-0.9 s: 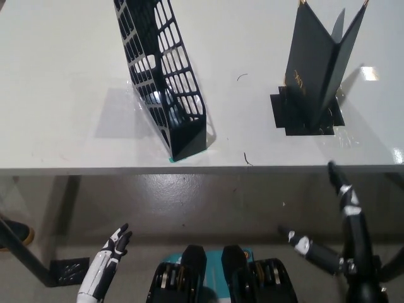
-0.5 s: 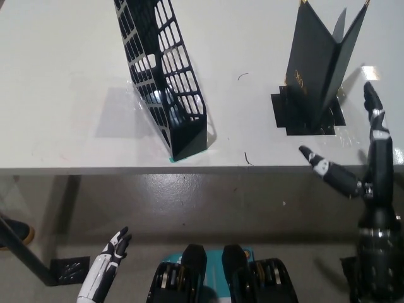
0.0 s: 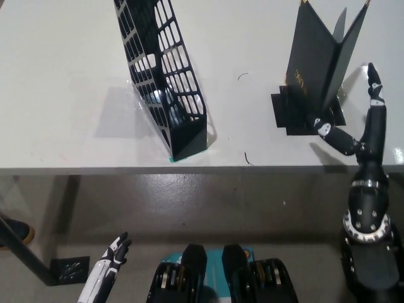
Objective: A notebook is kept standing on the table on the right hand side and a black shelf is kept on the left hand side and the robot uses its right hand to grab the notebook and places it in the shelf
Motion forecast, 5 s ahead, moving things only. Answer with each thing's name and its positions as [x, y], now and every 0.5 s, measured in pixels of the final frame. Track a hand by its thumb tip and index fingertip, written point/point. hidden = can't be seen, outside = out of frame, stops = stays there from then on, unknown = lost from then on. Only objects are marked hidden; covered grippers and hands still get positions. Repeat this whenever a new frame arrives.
black notebook with gold lettering: [323, 64] [323, 64] [334, 79] [330, 78] [329, 58] [317, 27] [257, 4] [188, 0] [175, 0] [157, 8] [145, 28]
right robot hand: [307, 117]/[371, 63] [295, 84]/[360, 40] [322, 84]/[352, 63] [328, 76]/[338, 64] [324, 59]/[338, 45] [312, 21]/[333, 11] [256, 3]/[278, 1] [184, 0]/[207, 0] [170, 0]/[195, 0] [144, 0]/[171, 0] [115, 3]/[146, 0]

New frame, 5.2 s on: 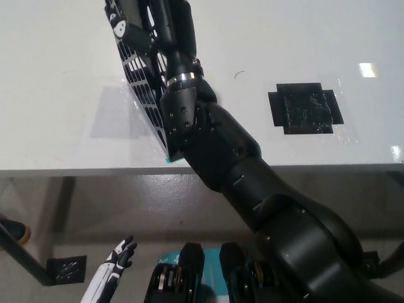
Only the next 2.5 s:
black notebook with gold lettering: [145, 38] [160, 69] stops
right robot hand: [107, 5]/[140, 0] [82, 20]/[134, 0] [120, 22]/[182, 0] [199, 77]/[265, 22] [279, 205]/[339, 124] [285, 249]/[330, 187]

